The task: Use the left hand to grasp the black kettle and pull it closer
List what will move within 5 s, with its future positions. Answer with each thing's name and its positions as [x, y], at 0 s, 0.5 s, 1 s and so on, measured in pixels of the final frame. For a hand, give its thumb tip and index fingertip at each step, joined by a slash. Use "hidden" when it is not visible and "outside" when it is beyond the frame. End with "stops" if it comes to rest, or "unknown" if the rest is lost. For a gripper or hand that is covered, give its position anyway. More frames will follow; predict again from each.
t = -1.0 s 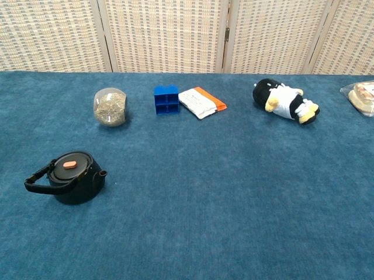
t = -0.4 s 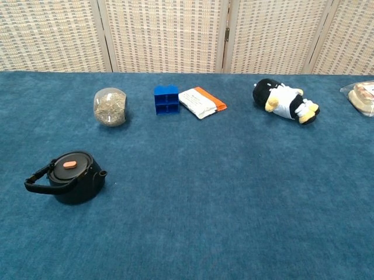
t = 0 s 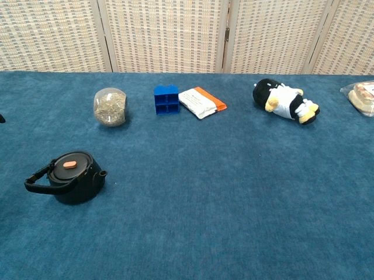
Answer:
black kettle: [71, 178] [71, 178] [71, 178] [71, 178] [67, 176] [60, 173] stops
left robot hand: outside [30, 182]/[60, 142] [57, 211]/[91, 177] [53, 221]/[86, 178] [42, 218]/[74, 178] [29, 211]/[62, 172] [23, 195]/[50, 159] [22, 196]/[38, 166] [25, 201]/[42, 171] [25, 204]/[40, 176] [25, 211]/[37, 182]

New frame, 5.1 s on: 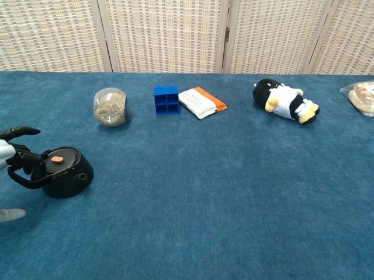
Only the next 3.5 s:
black kettle: [60, 173] [60, 176] [60, 178] [51, 188] [42, 189] [34, 180] [30, 175] [27, 173]
left robot hand: [25, 213]/[36, 183] [30, 220]/[34, 199] [39, 211]/[17, 194] [56, 191]/[13, 175] [54, 160]/[5, 156] [44, 142]/[2, 144] [36, 139]/[1, 141] [34, 141]/[1, 141]

